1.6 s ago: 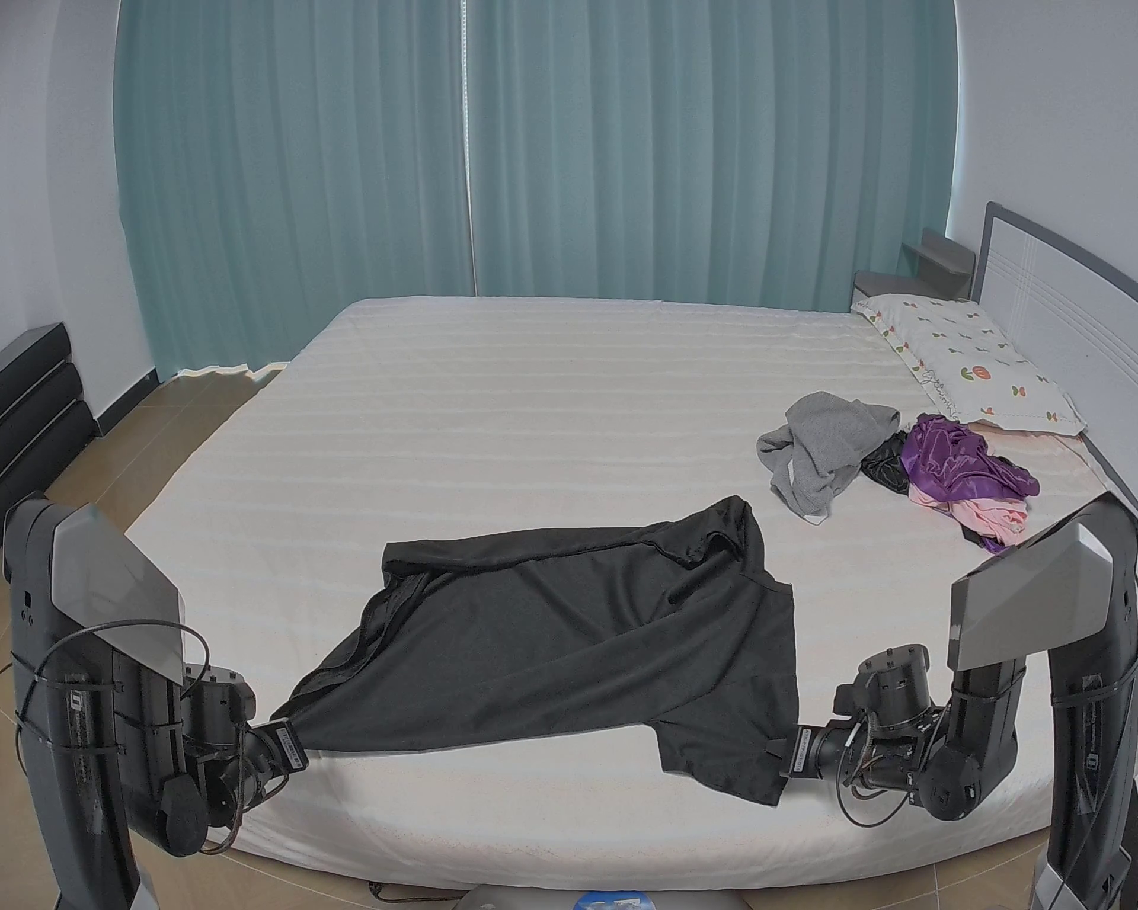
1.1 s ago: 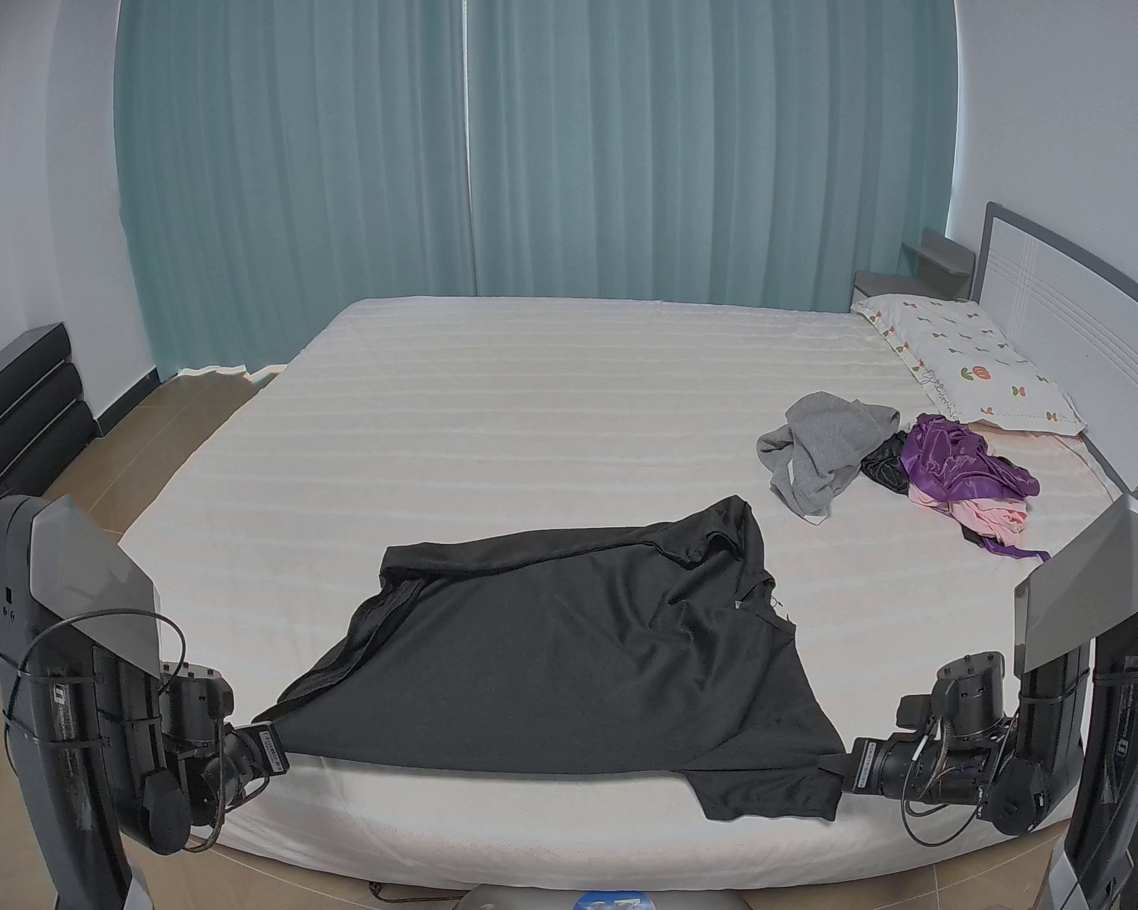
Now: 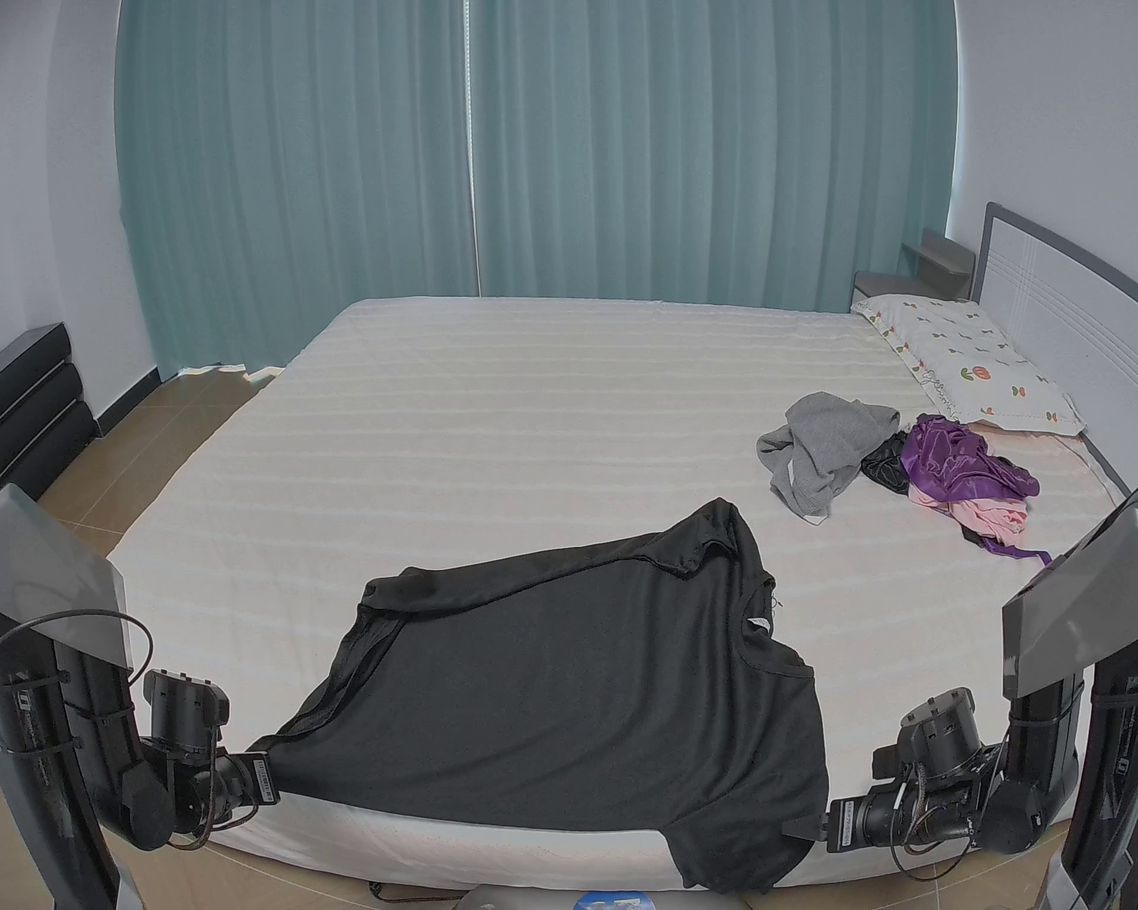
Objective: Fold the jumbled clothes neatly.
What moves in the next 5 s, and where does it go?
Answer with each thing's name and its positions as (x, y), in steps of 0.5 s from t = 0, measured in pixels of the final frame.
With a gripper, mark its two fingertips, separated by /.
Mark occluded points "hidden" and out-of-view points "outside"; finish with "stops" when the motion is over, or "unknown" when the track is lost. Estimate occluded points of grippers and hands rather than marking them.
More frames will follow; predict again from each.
black T-shirt: (585, 700) (585, 700) (586, 700) (589, 697) (585, 700) (585, 700) (593, 702) (600, 703) (606, 704) (618, 705) (632, 716)
robot's left gripper: (245, 769)/(249, 769) (246, 768)/(250, 768) (248, 769)/(252, 769) (250, 763)/(254, 762) (227, 760)/(286, 756) (218, 711)/(288, 697) (213, 687)/(278, 661) (215, 682)/(279, 656) (216, 676)/(281, 649) (220, 678)/(284, 648) (237, 679)/(300, 646)
robot's right gripper: (790, 827)/(836, 821) (792, 753)/(854, 760) (816, 759)/(823, 760) (846, 775)/(849, 775) (803, 773)/(859, 778) (804, 711)/(857, 736) (800, 713)/(852, 739) stops

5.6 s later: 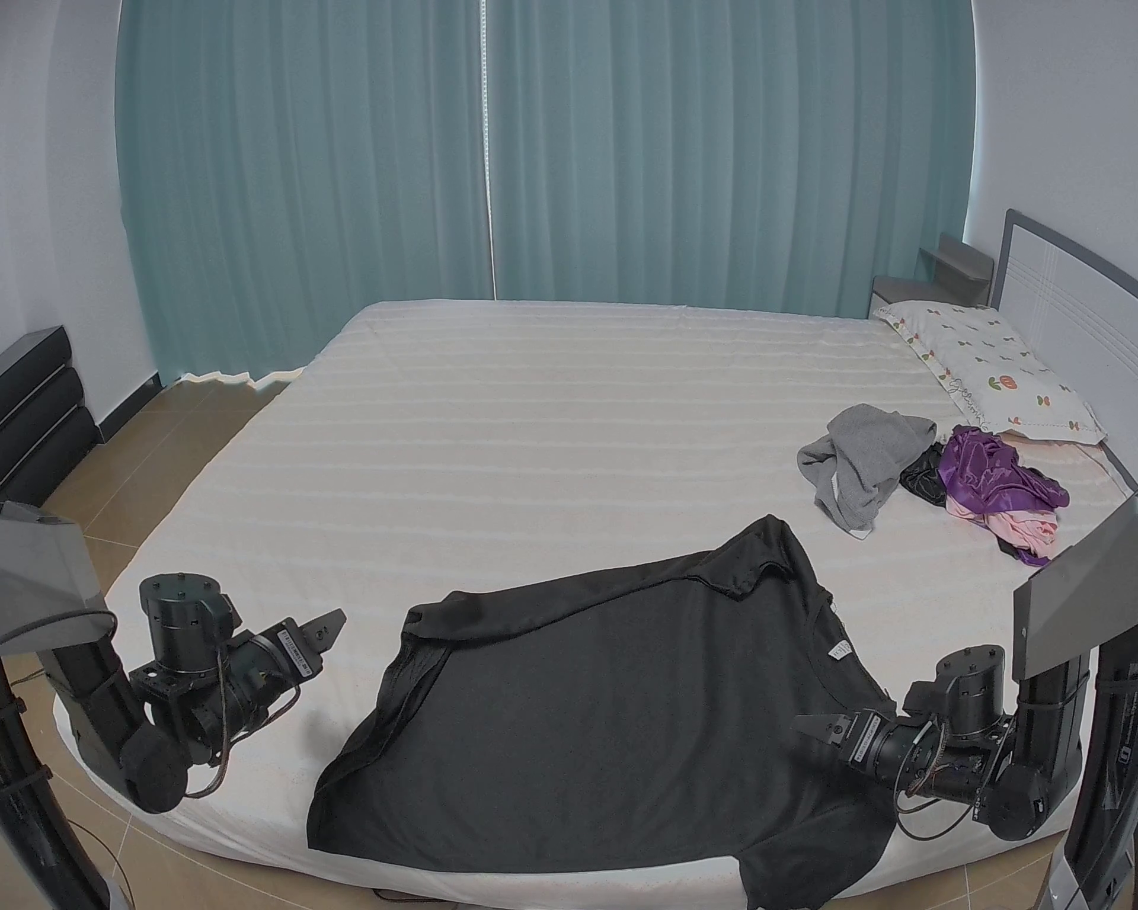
black T-shirt: (635, 727) (635, 727) (635, 727) (635, 727) (627, 721) (614, 712) (612, 711) (612, 711) (612, 702) (613, 691) (615, 685)
robot's left gripper: (274, 651)/(339, 618) (358, 613)/(421, 583) (406, 605)/(470, 573) (414, 617)/(472, 589) (415, 587)/(418, 585) (389, 540)/(392, 537) (388, 527)/(391, 524) (389, 535)/(393, 533) (389, 541)/(392, 540) (382, 533)/(385, 531) (376, 516)/(379, 514)
robot's right gripper: (797, 723)/(847, 752) (797, 727)/(848, 757) (797, 731)/(847, 760) (799, 729)/(849, 758) (801, 720)/(851, 751) (778, 663)/(830, 689) (765, 588)/(818, 615) (772, 545)/(825, 569) (771, 547)/(811, 569) (796, 549)/(799, 551) (834, 503)/(836, 505)

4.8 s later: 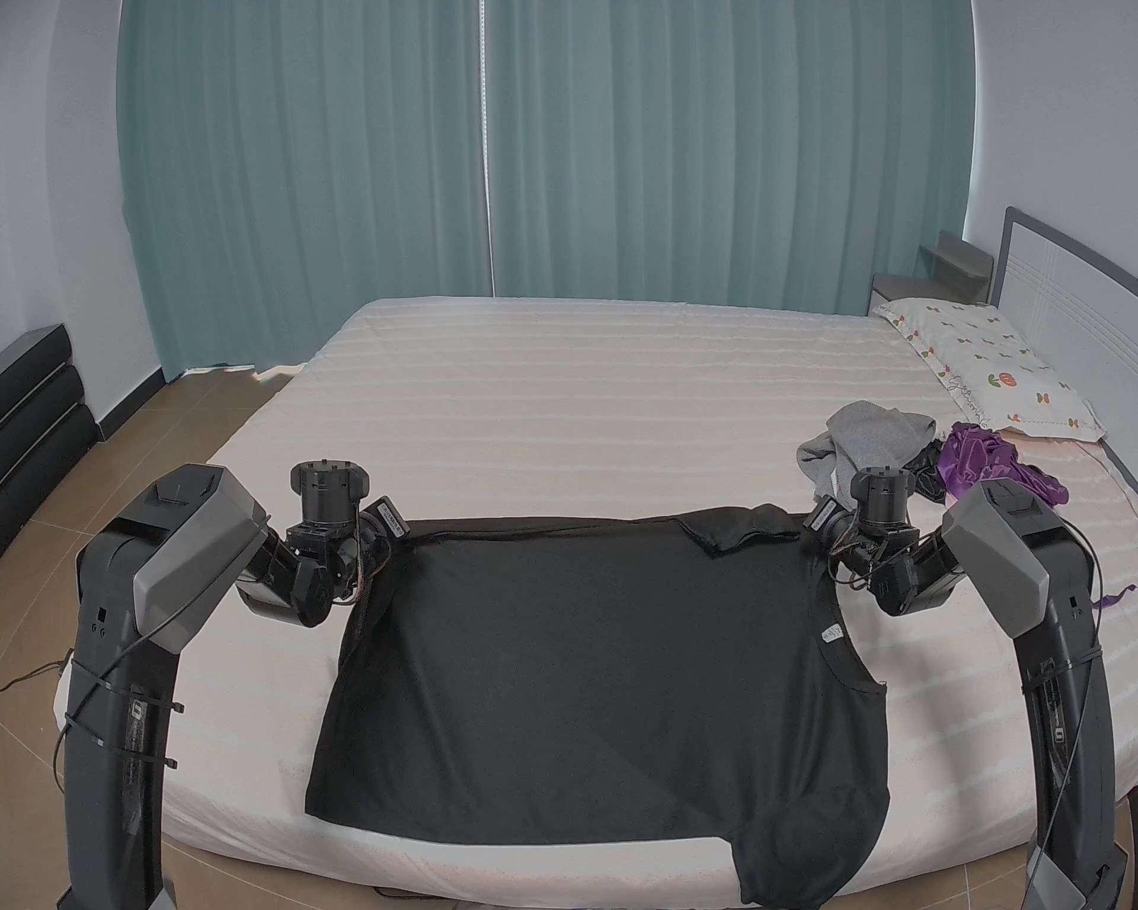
robot's left gripper: (376, 524)/(379, 522) (380, 524)/(383, 522) (384, 543)/(391, 538) (343, 553)/(395, 515) (316, 623)/(362, 572) (321, 641)/(363, 585) stops
robot's right gripper: (823, 519)/(825, 521) (834, 496)/(836, 498) (821, 528)/(832, 535) (792, 487)/(836, 526) (727, 525)/(777, 563) (699, 534)/(749, 574) (697, 457)/(740, 500) (705, 467)/(753, 501) (696, 544)/(745, 582) (665, 526)/(713, 565) (679, 435)/(723, 471)

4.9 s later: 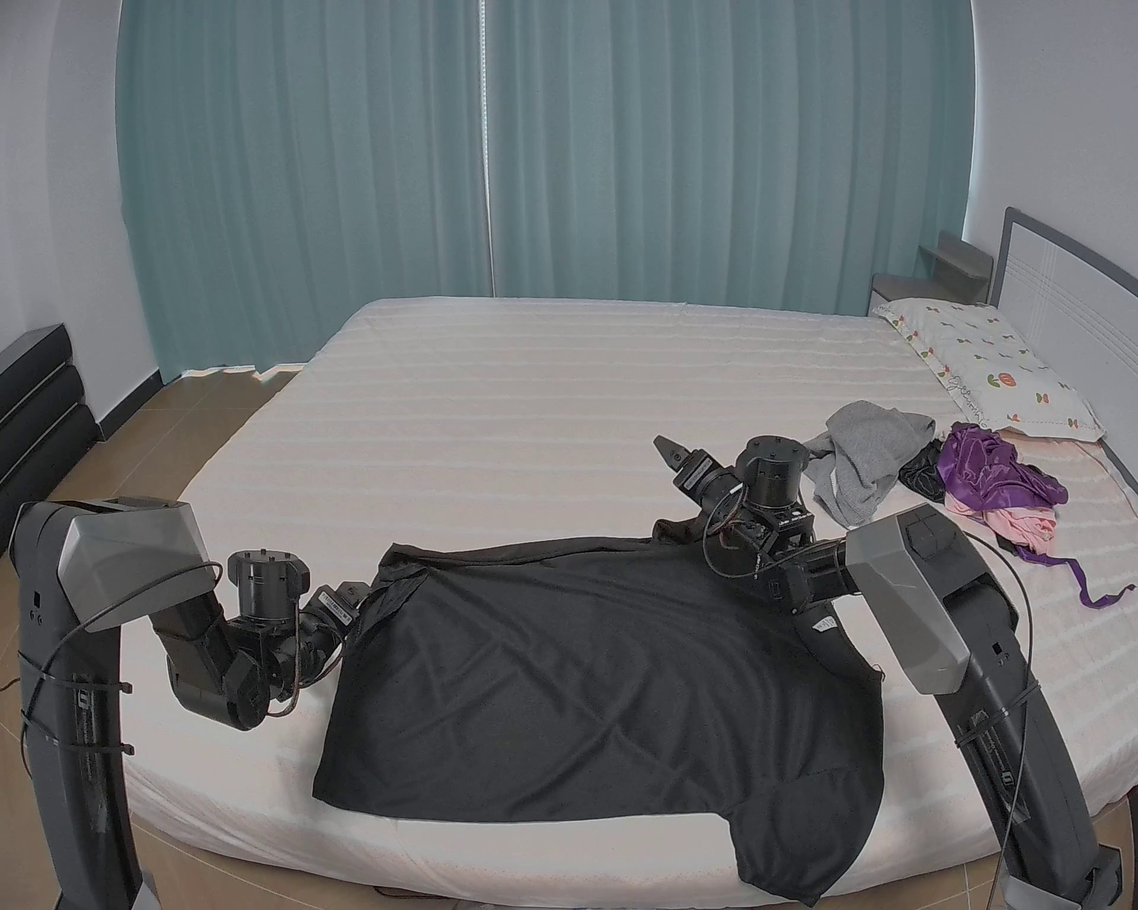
robot's left gripper: (325, 645)/(366, 591) (326, 637)/(366, 582) (337, 572)/(382, 519) (368, 567)/(413, 520) (364, 573)/(409, 527) (361, 565)/(408, 520) (386, 563)/(434, 518) (438, 571)/(491, 529) (421, 581)/(472, 540) (356, 542)/(400, 497) (339, 539)/(378, 488)
robot's right gripper: (668, 442)/(711, 480) (731, 472)/(777, 509) (786, 508)/(830, 546) (797, 522)/(838, 559) (802, 538)/(805, 540) (824, 516)/(827, 518) (822, 524)/(824, 526) (818, 526)/(821, 528) (818, 532)/(820, 534) stops

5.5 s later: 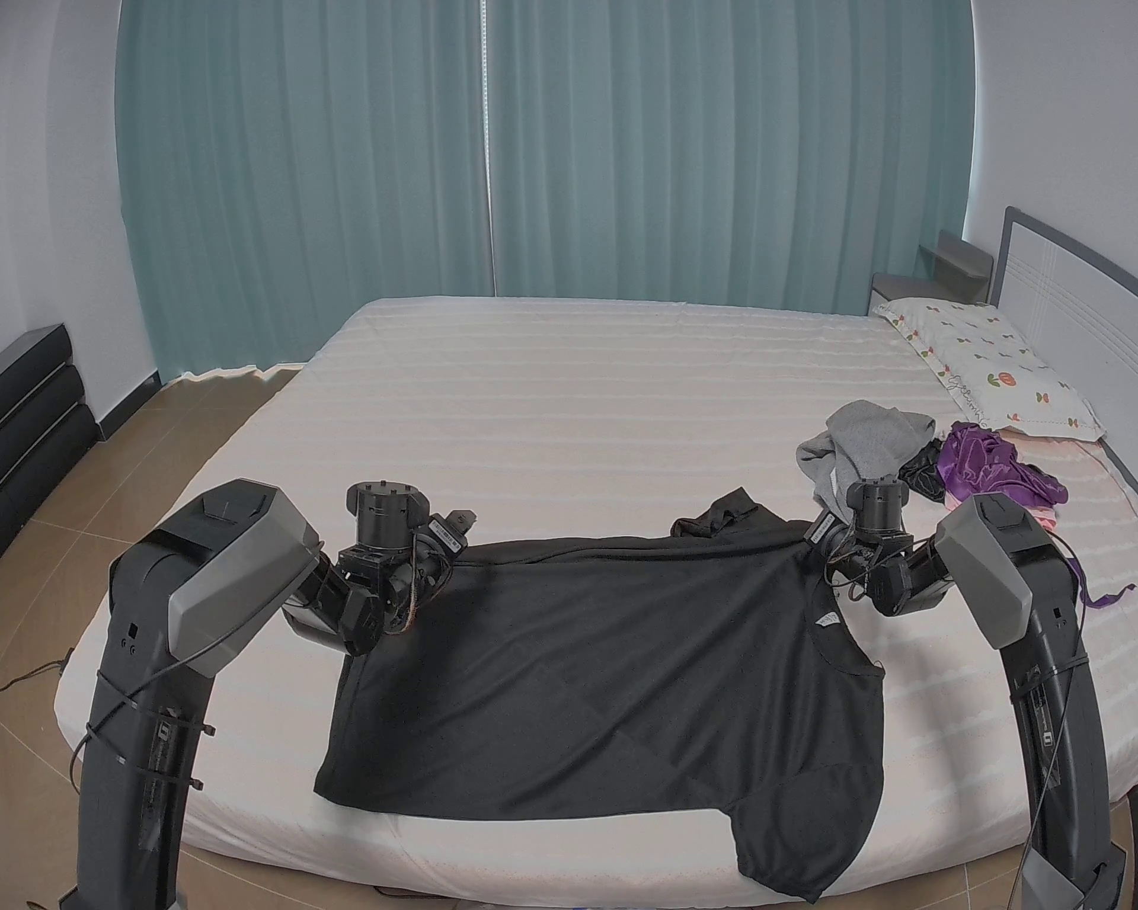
robot's left gripper: (421, 569)/(466, 519) (447, 592)/(500, 550) (406, 575)/(456, 533) (351, 543)/(394, 497) (350, 557)/(392, 511) (385, 539)/(396, 528) (360, 512)/(362, 510) (359, 520)/(362, 518) (357, 533)/(374, 516) (334, 552)/(379, 507) (308, 568)/(362, 519)
robot's right gripper: (820, 536)/(822, 538) (819, 536)/(821, 538) (818, 537)/(820, 539) (819, 538)/(821, 541) (819, 536)/(821, 538) (816, 537)/(819, 539) (827, 519)/(830, 521) (822, 508)/(824, 510) (801, 508)/(830, 528) (807, 517)/(853, 553) (832, 553)/(876, 599)

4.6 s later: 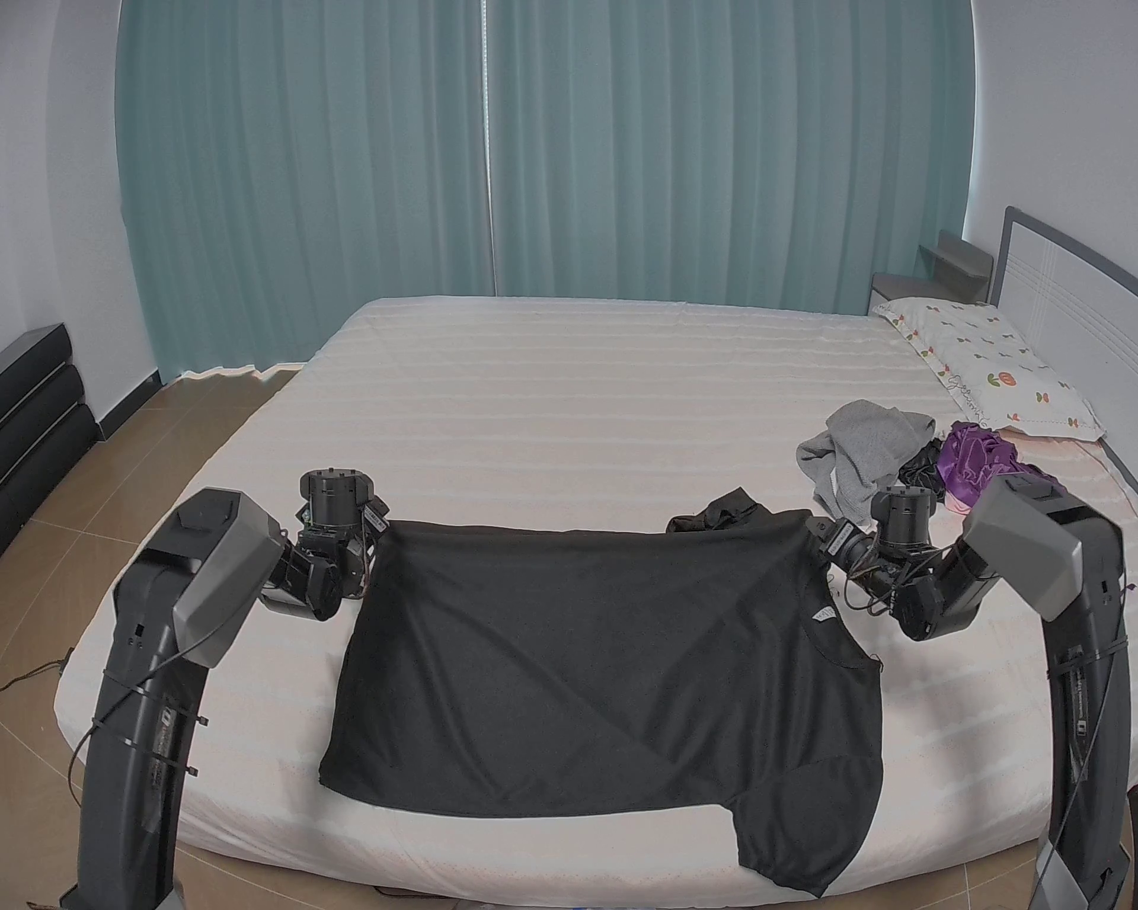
black T-shirt: (615, 672) (615, 667) (615, 663) (615, 651) (615, 634) (615, 624) stops
robot's left gripper: (329, 548)/(375, 503) (302, 583)/(357, 532) (289, 720)/(341, 660) (308, 726)/(353, 664) (297, 723)/(344, 668) (315, 736)/(372, 694) (335, 727)/(360, 709) (328, 732)/(331, 730) (315, 729)/(319, 727) stops
robot's right gripper: (813, 523)/(858, 561) (836, 565)/(880, 612) (848, 638)/(887, 689) (846, 653)/(881, 702) (838, 686)/(875, 732) (836, 689)/(873, 735) (835, 691)/(873, 737) (834, 701)/(873, 746) (836, 711)/(879, 750) (836, 672)/(877, 712) (838, 668)/(858, 686)

